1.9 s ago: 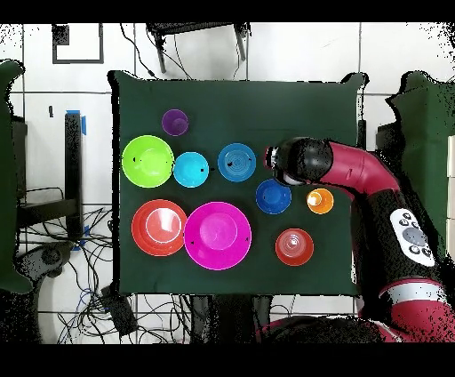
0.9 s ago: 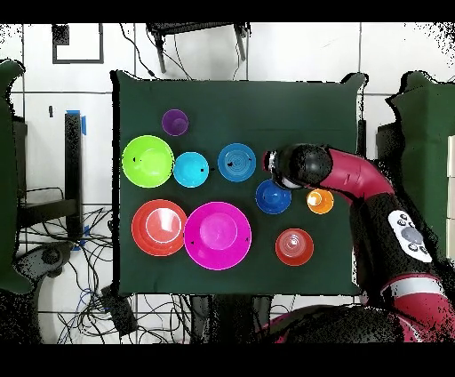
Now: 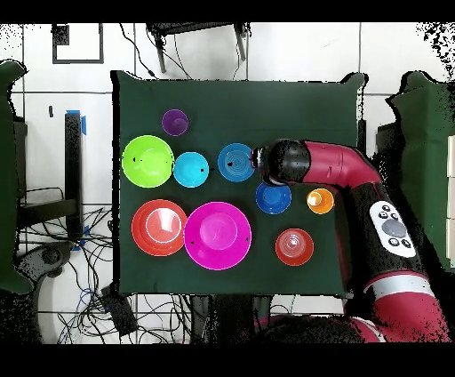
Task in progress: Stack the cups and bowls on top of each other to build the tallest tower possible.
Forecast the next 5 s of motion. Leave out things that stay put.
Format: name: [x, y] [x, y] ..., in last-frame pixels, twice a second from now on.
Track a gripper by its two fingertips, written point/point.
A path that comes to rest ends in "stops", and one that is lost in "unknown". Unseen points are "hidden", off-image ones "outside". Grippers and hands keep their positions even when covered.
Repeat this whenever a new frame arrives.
gripper: [262, 156]/[277, 156] [269, 154]/[284, 154] [276, 158]/[291, 159] [281, 161]/[295, 162] [277, 164]/[291, 166] [273, 167]/[287, 169] [275, 165]/[289, 166] [281, 162]/[295, 164] [283, 161]/[296, 163] [281, 160]/[295, 162] [278, 159]/[292, 161]

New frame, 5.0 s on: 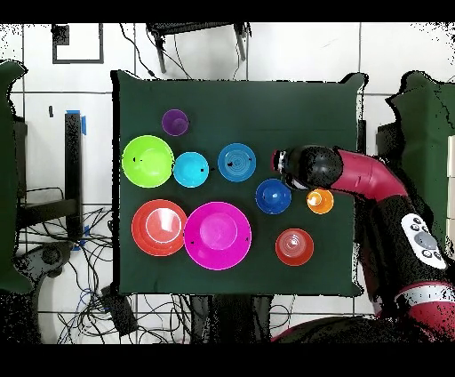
small yellow-green cup: hidden hidden hidden [291, 166] [293, 165] [294, 164] [291, 164] [289, 159] [289, 157] [279, 154] [264, 154]
gripper: [278, 159]/[292, 161] [273, 164]/[286, 166] [271, 168]/[284, 169] [276, 169]/[287, 170] [291, 160]/[291, 160] [289, 160]/[289, 160] [283, 161]/[283, 161] [280, 157]/[280, 157] [280, 155]/[280, 155] [267, 152]/[267, 152] [251, 156]/[251, 156]

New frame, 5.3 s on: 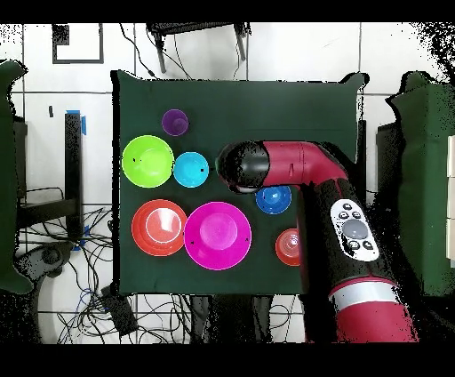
gripper: [242, 167]/[242, 167] [245, 174]/[245, 174] [248, 175]/[248, 175] [248, 173]/[248, 173] [249, 173]/[249, 173] [246, 175]/[246, 175] [239, 177]/[239, 177] [234, 180]/[234, 180] [236, 181]/[236, 181] [237, 182]/[237, 182] [233, 183]/[233, 183]

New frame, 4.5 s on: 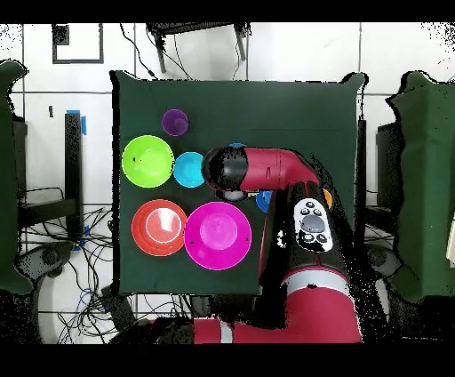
small yellow-green cup: [248, 183] [245, 183] [245, 184] [242, 183] [236, 185] [234, 187] hidden [234, 175] [235, 171] stops
gripper: [237, 182]/[237, 182] [233, 183]/[233, 183] [234, 183]/[234, 183] [233, 182]/[233, 182] [227, 183]/[227, 183] [224, 185]/[224, 185] [227, 181]/[229, 181] [222, 169]/[236, 171] [223, 157]/[236, 159] [219, 155]/[232, 157] [218, 153]/[231, 154]

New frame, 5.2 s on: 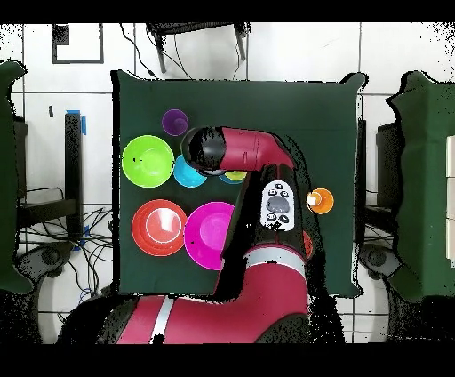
gripper: [218, 150]/[231, 151] [224, 149]/[239, 152] [232, 138]/[247, 142] [205, 146]/[220, 148] [200, 154]/[214, 155] [203, 152]/[217, 153] [206, 143]/[220, 145] [208, 139]/[223, 141] [204, 145]/[218, 147] [200, 152]/[214, 153] [202, 152]/[216, 153]

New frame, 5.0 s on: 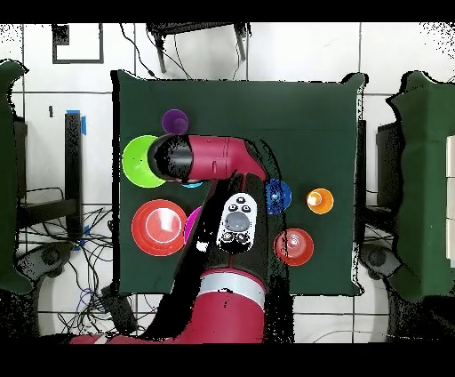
gripper: [202, 152]/[216, 153] [203, 152]/[217, 153] [203, 152]/[217, 153] [203, 152]/[217, 153] [208, 148]/[222, 150] [228, 154]/[242, 157] [242, 160]/[256, 165] [246, 162]/[260, 166] [244, 173]/[258, 177] [249, 180]/[263, 184] [264, 179]/[278, 184]

